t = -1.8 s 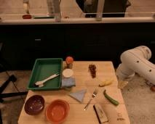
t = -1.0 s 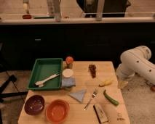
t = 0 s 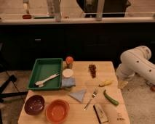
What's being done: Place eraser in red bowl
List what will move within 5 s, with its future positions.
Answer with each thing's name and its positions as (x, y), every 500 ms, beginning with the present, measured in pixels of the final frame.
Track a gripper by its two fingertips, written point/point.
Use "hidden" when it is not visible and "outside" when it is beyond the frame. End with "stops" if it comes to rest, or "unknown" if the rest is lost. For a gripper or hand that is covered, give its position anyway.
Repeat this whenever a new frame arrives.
robot's right gripper: (119, 88)/(116, 75) (118, 90)/(116, 76) (106, 101)/(109, 87) (100, 106)/(102, 92) (99, 107)/(103, 93) (100, 117)/(106, 104) (102, 123)/(109, 111) outside/(105, 114) outside/(102, 117) (100, 121)/(101, 121) (101, 122)/(101, 121)

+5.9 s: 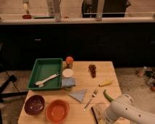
robot's right gripper: (101, 122)/(102, 121) (101, 123)/(102, 120) outside/(105, 116) outside/(106, 114) outside/(106, 114) outside/(106, 115) outside/(108, 115) outside/(106, 115) outside/(103, 115) (96, 123)/(100, 118) (98, 121)/(99, 120)

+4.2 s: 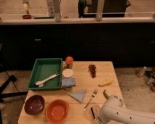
whiteboard eraser: (97, 116) (97, 115) (98, 117) (98, 116) (98, 114) (91, 112) (84, 114) (85, 114) (81, 109) (73, 105) (65, 104)
robot's right gripper: outside/(102, 117) (98, 121)/(99, 120) (101, 123)/(101, 123) (103, 121)/(103, 120) (102, 117)/(103, 116) (96, 116)/(97, 115) (90, 117)/(90, 115) (90, 117)/(90, 115) (88, 112)/(88, 111) (79, 106)/(79, 105) (71, 104)/(70, 103)

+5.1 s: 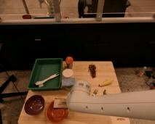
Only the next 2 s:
whiteboard eraser: (63, 104) (57, 107) (56, 110) stops
robot's right gripper: (69, 104)/(69, 103) (63, 107)/(63, 105) (62, 108)/(62, 107) (62, 111)/(61, 106) (63, 117)/(60, 100)

